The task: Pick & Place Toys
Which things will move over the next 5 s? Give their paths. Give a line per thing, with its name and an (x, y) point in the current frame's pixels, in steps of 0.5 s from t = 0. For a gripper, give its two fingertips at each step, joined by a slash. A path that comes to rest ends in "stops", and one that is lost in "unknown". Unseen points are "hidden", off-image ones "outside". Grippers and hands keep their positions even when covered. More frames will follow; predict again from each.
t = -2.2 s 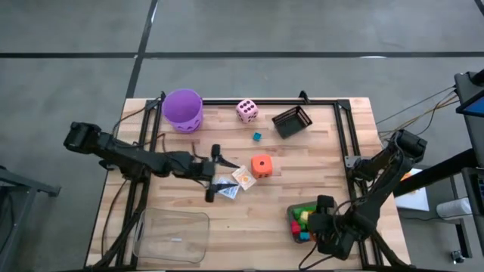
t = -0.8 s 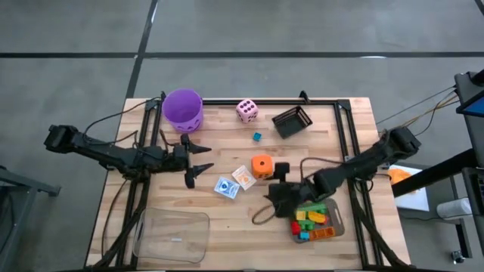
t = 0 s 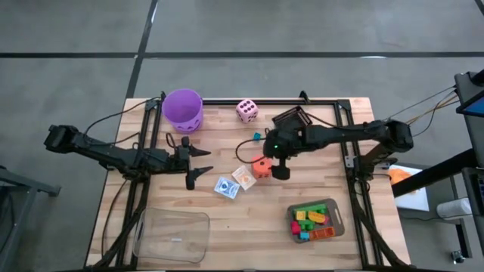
small blue block: (257, 137) hidden (257, 137) (257, 137) (257, 137) (250, 144) (241, 152) (232, 161) (256, 179) (287, 199) (313, 218)
robot's right gripper: (269, 168)/(270, 150) (261, 162)/(260, 144) (258, 144)/(260, 128) (257, 147)/(259, 132) (258, 144)/(259, 136) (257, 139)/(258, 135) (236, 138)/(236, 134) (230, 158)/(228, 153) (249, 178)/(247, 173) (282, 206)/(282, 200) (317, 219)/(317, 214)

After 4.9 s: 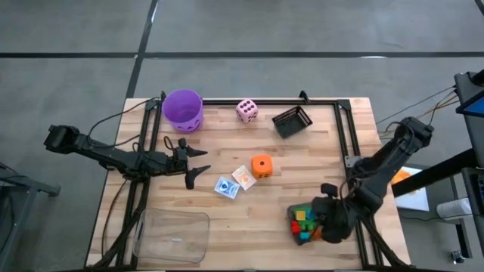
small blue block: (312, 215) (316, 225) (315, 226) hidden (315, 226) stops
orange foam die: (262, 166) (262, 166) (262, 166) (262, 166) (262, 166) (262, 166) (262, 166) (259, 162) (254, 166) (237, 182) (213, 209)
robot's right gripper: (313, 218)/(313, 213) (319, 224)/(320, 217) (310, 229)/(312, 213) (275, 225)/(278, 206) (258, 210)/(260, 193) (264, 181)/(265, 166) (264, 176)/(265, 161) (260, 171)/(261, 160) (259, 168)/(260, 164) (249, 173)/(249, 171) (224, 201)/(224, 200)

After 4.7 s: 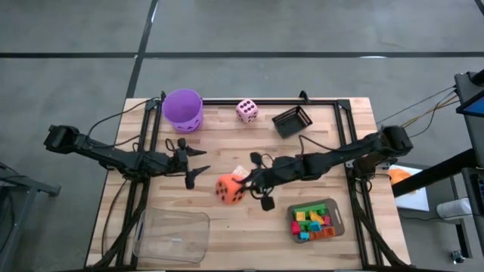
orange foam die: (230, 189) (202, 223) (192, 236) (193, 233) (194, 229) stops
robot's left gripper: (207, 153)/(210, 167) (202, 146)/(207, 159) (201, 146)/(206, 159) (201, 146)/(206, 159) (205, 151)/(208, 165) (215, 153)/(218, 167) (236, 129)/(243, 141) (249, 110)/(254, 123) (244, 107)/(249, 119) (241, 107)/(246, 118) (241, 114)/(242, 117)
robot's right gripper: (238, 186)/(238, 184) (211, 216)/(210, 215) (198, 231)/(197, 229) (203, 237)/(194, 224) (204, 241)/(192, 227) (227, 197)/(224, 180) (268, 188)/(266, 173) (280, 188)/(279, 174) stops

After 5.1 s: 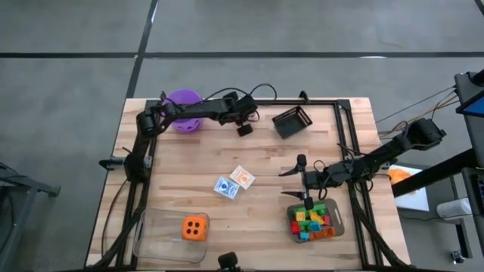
pink foam die: hidden hidden (259, 141) (274, 141) (284, 144) (279, 145) (278, 144) (278, 142) (278, 141) (265, 148) (253, 156)
robot's left gripper: (240, 116)/(241, 118) (245, 125)/(245, 125) (242, 130)/(243, 131) (251, 125)/(254, 139) (257, 124)/(261, 139) (261, 133)/(263, 149) (252, 141)/(253, 158) (218, 136)/(221, 153) (217, 137)/(220, 154) (217, 138)/(220, 155) (217, 140)/(219, 157)
robot's right gripper: (281, 191)/(279, 177) (281, 191)/(279, 177) (281, 191)/(279, 177) (281, 191)/(279, 177) (280, 188)/(279, 173) (280, 176)/(282, 163) (280, 162)/(282, 149) (276, 152)/(278, 140) (277, 148)/(278, 146) (275, 153)/(275, 152) (260, 163)/(260, 162)

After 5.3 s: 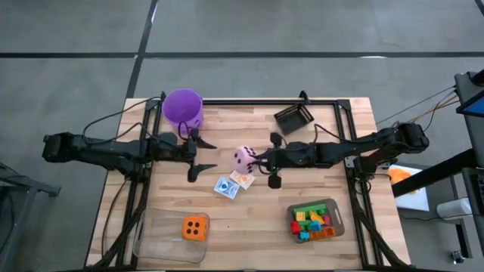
pink foam die: (245, 160) (241, 163) (223, 190) (209, 211) (197, 229) (185, 248) (169, 236) (169, 227) stops
robot's left gripper: (217, 148)/(217, 165) (217, 156)/(216, 173) (205, 153)/(204, 171) (191, 141)/(193, 159) (191, 141)/(193, 158) (191, 141)/(193, 158) (191, 141)/(193, 158) (195, 147)/(196, 165) (193, 148)/(193, 165) (196, 152)/(197, 167) (209, 154)/(210, 171)
robot's right gripper: (253, 161)/(253, 160) (249, 162)/(249, 161) (234, 185)/(234, 185) (206, 221)/(206, 221) (189, 232)/(188, 231) (188, 231)/(181, 219) (193, 233)/(181, 219) (215, 206)/(209, 188) (249, 193)/(245, 178) (285, 174)/(284, 160) (274, 175)/(275, 163)

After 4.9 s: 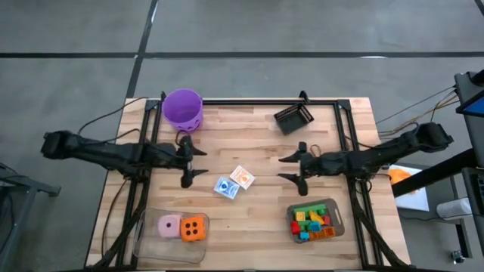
robot's left gripper: (207, 155)/(208, 170) (211, 153)/(212, 170) (211, 153)/(212, 170) (210, 152)/(212, 169) (208, 158)/(209, 174) (203, 169)/(202, 184) stops
robot's right gripper: (279, 174)/(279, 161) (258, 179)/(261, 167) (247, 182)/(250, 170) (245, 180)/(249, 169) (241, 178)/(245, 167) (239, 179)/(243, 168) (239, 182)/(242, 171) (240, 184)/(244, 173) (241, 185)/(248, 170) stops

